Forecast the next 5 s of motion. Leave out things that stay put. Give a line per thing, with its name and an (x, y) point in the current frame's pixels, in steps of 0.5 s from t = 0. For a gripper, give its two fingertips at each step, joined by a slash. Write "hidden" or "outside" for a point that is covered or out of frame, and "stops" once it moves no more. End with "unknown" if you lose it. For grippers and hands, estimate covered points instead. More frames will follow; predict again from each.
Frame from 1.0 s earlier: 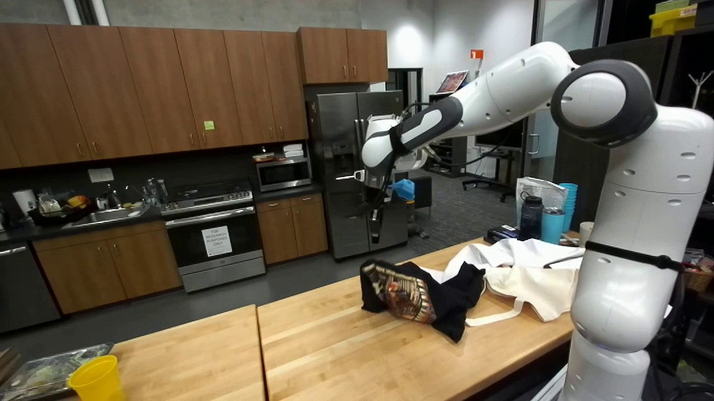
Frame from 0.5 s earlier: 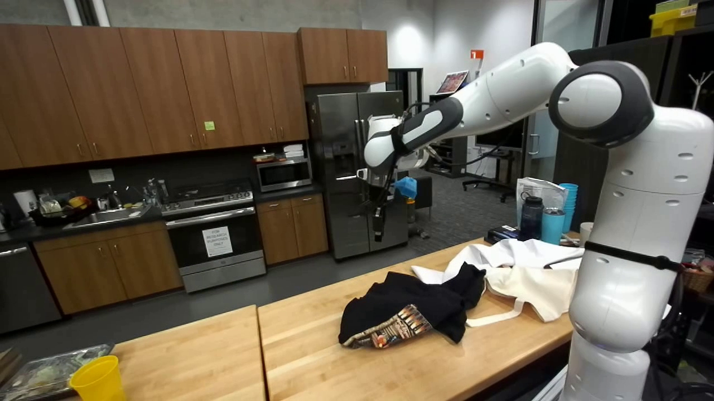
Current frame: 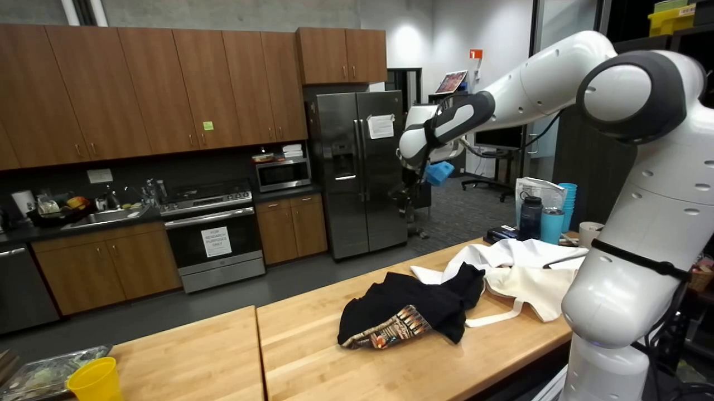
gripper: (412, 208)/(402, 218) (426, 245)/(408, 253) (446, 255)/(430, 266) (437, 249)/(428, 261) (439, 253)/(432, 266) (457, 258)/(451, 272) (466, 257)/(460, 272) (479, 265)/(467, 278) (475, 267)/(458, 276) (467, 274)/(458, 277) (455, 278)/(454, 278)

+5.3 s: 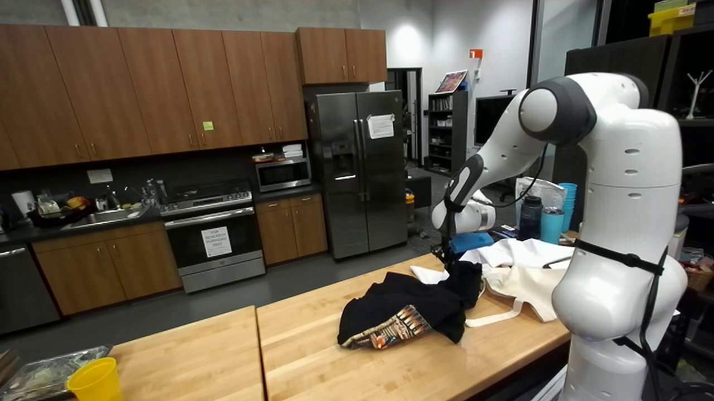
black printed t-shirt: (413, 305) (417, 294) (406, 303) (395, 314) (385, 324) stops
gripper: (447, 270)/(447, 270) (434, 227)/(434, 227) (378, 231)/(377, 231) (334, 272)/(334, 272) (329, 282)/(326, 287) (340, 279)/(334, 288) (386, 279)/(375, 294) (399, 283)/(391, 298) (406, 297)/(402, 308) (385, 314)/(385, 315) (380, 326)/(380, 326)

